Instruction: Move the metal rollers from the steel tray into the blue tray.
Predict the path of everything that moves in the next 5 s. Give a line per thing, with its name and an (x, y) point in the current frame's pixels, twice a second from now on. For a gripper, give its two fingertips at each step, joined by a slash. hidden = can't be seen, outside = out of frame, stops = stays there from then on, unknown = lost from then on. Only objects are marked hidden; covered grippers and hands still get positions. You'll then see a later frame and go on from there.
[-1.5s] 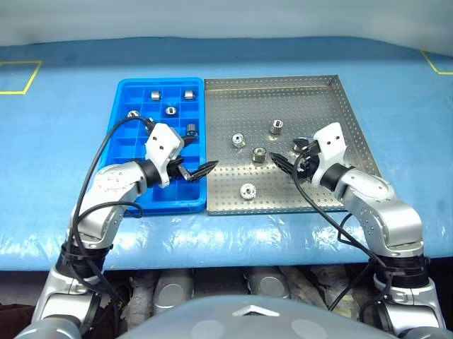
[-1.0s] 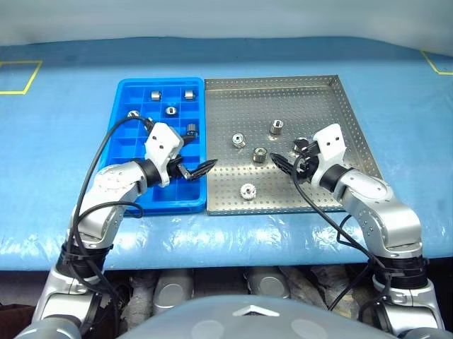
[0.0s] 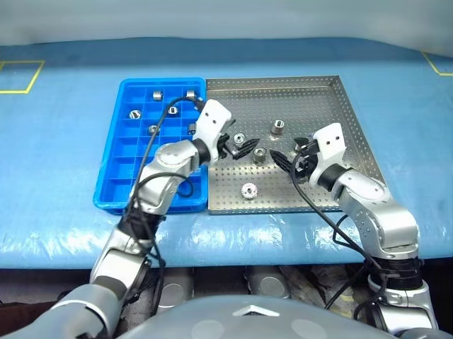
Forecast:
metal roller: (239, 140) (237, 141) (235, 142) (242, 142) (259, 144) (263, 144) (263, 143) (263, 143) (263, 143) (263, 143) (263, 137)
metal roller: (260, 155) (259, 155) (257, 155) (258, 155) (262, 153) (265, 153) (265, 153) (265, 153) (265, 153) (265, 153) (266, 147)
left gripper: (236, 121)/(260, 139) (232, 123)/(253, 135) (229, 126)/(246, 131) (230, 130)/(243, 134) (237, 143)/(248, 148) (230, 137)/(241, 143) (233, 131)/(243, 133) (235, 141)/(242, 145) (236, 147)/(242, 151) (229, 145)/(235, 148) (227, 143)/(233, 147)
right gripper: (270, 150)/(294, 139) (278, 145)/(304, 136) (286, 140)/(314, 132) (286, 137)/(315, 131) (283, 136)/(312, 129) (282, 136)/(310, 130) (275, 149)/(301, 142) (283, 170)/(305, 162) (267, 150)/(288, 144) (256, 154)/(275, 144) (256, 149)/(274, 141)

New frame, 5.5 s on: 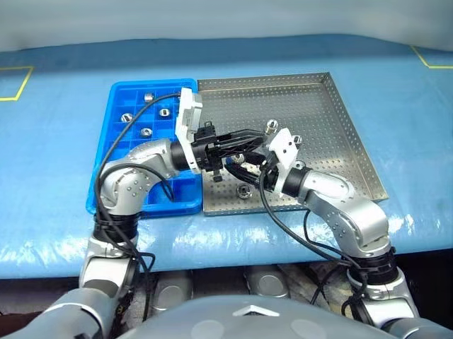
metal roller: hidden (234, 143) (228, 143) (222, 143) (224, 144) (211, 145) (160, 136) (132, 137) (126, 148) (125, 149) (130, 146)
metal roller: (238, 157) (243, 155) (239, 159) (234, 163) (234, 162) (248, 165) (245, 148) (239, 147) (239, 147) (210, 148) (180, 155)
metal roller: (295, 142) hidden hidden hidden hidden (293, 142) hidden hidden (302, 145) (299, 145) (304, 148)
metal roller: (271, 127) (268, 126) (268, 126) (268, 126) (268, 126) (268, 126) (272, 127) (277, 128) (277, 129) (275, 129) (281, 131)
metal roller: (299, 168) hidden hidden hidden hidden hidden hidden hidden hidden hidden (306, 174)
left gripper: (263, 132)/(265, 139) (233, 145)/(238, 160) (224, 141)/(233, 159) (220, 133)/(231, 149) (221, 140)/(234, 149) (208, 141)/(219, 145) (157, 132)/(170, 139) (124, 127)/(143, 130) (113, 125)/(140, 125) (122, 150)/(146, 160) (104, 156)/(130, 164)
right gripper: (225, 165)/(244, 153) (233, 165)/(249, 150) (226, 168)/(243, 152) (219, 172)/(236, 155) (220, 171)/(236, 154) (239, 173)/(253, 156) (233, 156)/(250, 140) (227, 155)/(244, 140) (226, 155)/(243, 140) (197, 157)/(214, 141) (171, 165)/(188, 149)

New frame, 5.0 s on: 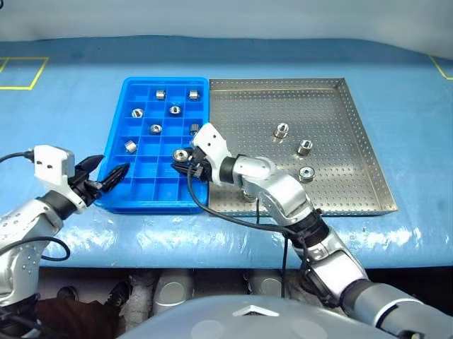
metal roller: (130, 146) (133, 145) (134, 145) (135, 144) (133, 146) (116, 154) (116, 155) (119, 154) (118, 154) (124, 150) (128, 148)
metal roller: (180, 155) (181, 137) (171, 134) (176, 144) hidden (153, 153) (157, 154) (161, 152) (161, 152) (166, 150) (170, 149)
metal roller: (250, 194) (251, 194) (251, 195) (253, 195) (252, 194) (241, 192) (239, 191) (239, 188) (243, 177) (161, 155) (112, 174)
metal roller: (304, 148) (308, 149) (308, 149) (310, 150) (308, 149) (291, 142) (289, 142) (290, 143) (290, 142) hidden hidden
metal roller: (281, 131) (284, 131) (284, 132) (287, 133) hidden (263, 127) (264, 128) (266, 128) (266, 128) (274, 129) (279, 130)
metal roller: (306, 174) (309, 176) (309, 176) (311, 177) hidden (299, 168) (294, 169) (293, 169) (292, 169) hidden hidden
left gripper: (104, 156)/(130, 164) (107, 157)/(132, 165) (115, 155)/(140, 162) (133, 152)/(158, 160) (204, 141)/(224, 156) (228, 164)/(239, 187) (234, 178)/(246, 197) (237, 181)/(246, 194) (239, 170)/(250, 183) (156, 149)/(170, 160) (107, 168)/(121, 179)
right gripper: (171, 165)/(188, 149) (173, 145)/(189, 131) (163, 140)/(179, 127) (177, 142)/(196, 124) (243, 141)/(266, 126) (274, 146)/(295, 143) (281, 142)/(304, 141) (276, 135)/(306, 129) (271, 131)/(303, 121) (257, 146)/(283, 132) (247, 152)/(271, 137)

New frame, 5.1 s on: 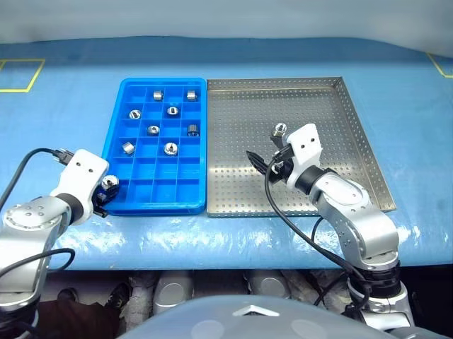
metal roller: (128, 148) (129, 148) hidden (124, 150) (124, 150) hidden hidden (129, 148) (129, 148) (135, 145) (110, 158)
metal roller: (171, 148) (171, 148) hidden hidden hidden hidden (171, 148) (171, 148) (171, 148) (178, 145) (154, 154)
metal roller: (110, 184) (122, 188) hidden hidden hidden hidden (121, 189) (121, 189) (121, 189) hidden (106, 202)
metal roller: hidden hidden (300, 146) (300, 146) (302, 138) (252, 147) (165, 179) (168, 174) (165, 190) (168, 191) (151, 201)
metal roller: (280, 130) (280, 131) (277, 130) (276, 129) (275, 129) (277, 130) (280, 131) (280, 131) (280, 131) hidden (262, 127)
metal roller: hidden hidden (301, 172) (300, 172) (300, 171) (302, 172) (306, 174) (308, 177) (309, 177) hidden (294, 169)
left gripper: (105, 178)/(118, 188) (118, 177)/(142, 180) (180, 146)/(202, 162) (183, 149)/(205, 165) (183, 150)/(205, 166) (158, 142)/(182, 155) (113, 128)/(141, 135) (71, 142)/(98, 138) (81, 141)/(108, 137) (192, 122)/(214, 135) (262, 122)/(278, 133)
right gripper: (246, 151)/(270, 136) (252, 147)/(276, 133) (294, 157)/(311, 146) (292, 147)/(309, 139) (292, 137)/(310, 131) (241, 148)/(259, 139) (156, 186)/(171, 171) (160, 182)/(174, 167) (151, 194)/(166, 174) (220, 117)/(248, 100) (298, 128)/(320, 126)

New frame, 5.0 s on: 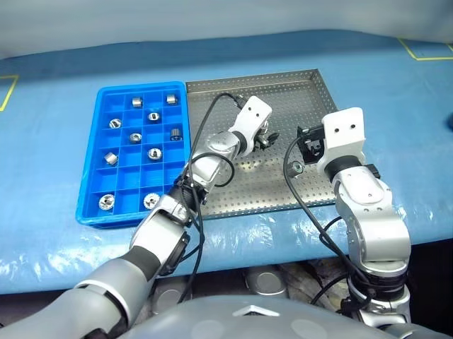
metal roller: (110, 158) (104, 162) (99, 165) (94, 169) (88, 172) (89, 172) (91, 171) (101, 164) (102, 163) hidden (131, 148)
metal roller: (154, 154) (148, 157) (144, 159) (139, 161) (134, 163) (134, 163) (136, 162) hidden hidden (155, 153) hidden
metal roller: (106, 202) (101, 207) (97, 210) (92, 214) (88, 218) (89, 217) (90, 216) (98, 208) hidden (110, 198) (123, 188)
metal roller: (151, 201) (146, 204) (142, 206) (138, 208) (134, 211) (135, 211) (137, 210) hidden (146, 202) (154, 198) (164, 192)
metal roller: (262, 127) (254, 126) (250, 125) (251, 126) (253, 124) (276, 120) (294, 121) (320, 124) (322, 125) (337, 132) (353, 142)
metal roller: (294, 169) (287, 166) (282, 164) (278, 163) (274, 162) (274, 162) (275, 162) (279, 165) (258, 156) (167, 142) (143, 164)
left gripper: (262, 122)/(278, 133) (250, 123)/(263, 134) (243, 120)/(253, 131) (244, 119)/(254, 129) (243, 119)/(253, 125) (247, 116)/(258, 123) (260, 101)/(275, 109) (216, 122)/(229, 133) (186, 130)/(200, 140) (118, 144)/(137, 146) (89, 168)/(106, 165)
right gripper: (298, 128)/(320, 126) (304, 129)/(327, 127) (305, 130)/(328, 127) (301, 132)/(323, 130) (296, 137)/(317, 135) (290, 141)/(311, 138) (273, 151)/(292, 146) (265, 162)/(283, 154) (248, 156)/(266, 146) (157, 150)/(177, 134) (136, 172)/(151, 156)

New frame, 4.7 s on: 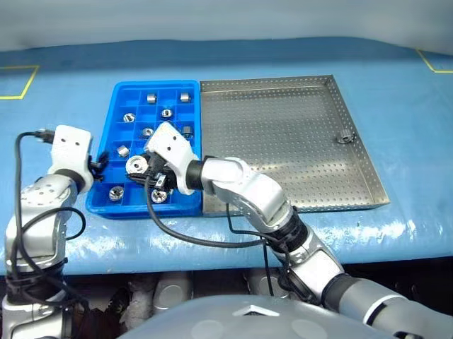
metal roller: (122, 151) (136, 145) (134, 145) (134, 145) (134, 145) (145, 140) (156, 136) (154, 137) hidden (144, 137) (136, 140)
metal roller: hidden hidden hidden hidden hidden (189, 145) (195, 144) (194, 145) hidden hidden (171, 143)
metal roller: (116, 194) (127, 185) (125, 186) (125, 186) (125, 186) (132, 180) (141, 174) (139, 176) hidden hidden hidden
metal roller: (159, 195) (168, 191) (167, 192) (167, 192) (167, 192) (171, 189) (178, 186) (178, 188) (175, 189) (173, 187) (166, 187)
metal roller: (345, 136) (359, 146) (360, 147) (359, 147) (359, 148) (373, 158) (386, 167) (387, 167) (383, 164) (376, 159) (364, 151)
metal roller: (137, 166) (148, 162) (161, 150) (159, 154) (158, 156) (153, 160) (153, 160) (156, 155) (153, 156) (154, 159) (149, 164)
left gripper: (91, 155)/(107, 152) (88, 177)/(105, 174) (93, 174)/(112, 169) (97, 177)/(116, 172) (86, 171)/(108, 168) (99, 176)/(120, 177) (120, 184)/(140, 185) (128, 177)/(147, 180) (136, 174)/(154, 179) (147, 169)/(163, 177) (169, 163)/(185, 174)
right gripper: (127, 176)/(145, 157) (142, 170)/(156, 155) (155, 157)/(169, 144) (152, 162)/(167, 148) (151, 164)/(166, 150) (148, 168)/(161, 154) (147, 168)/(161, 153) (149, 164)/(163, 148) (125, 162)/(140, 134) (132, 167)/(146, 142) (162, 172)/(175, 152)

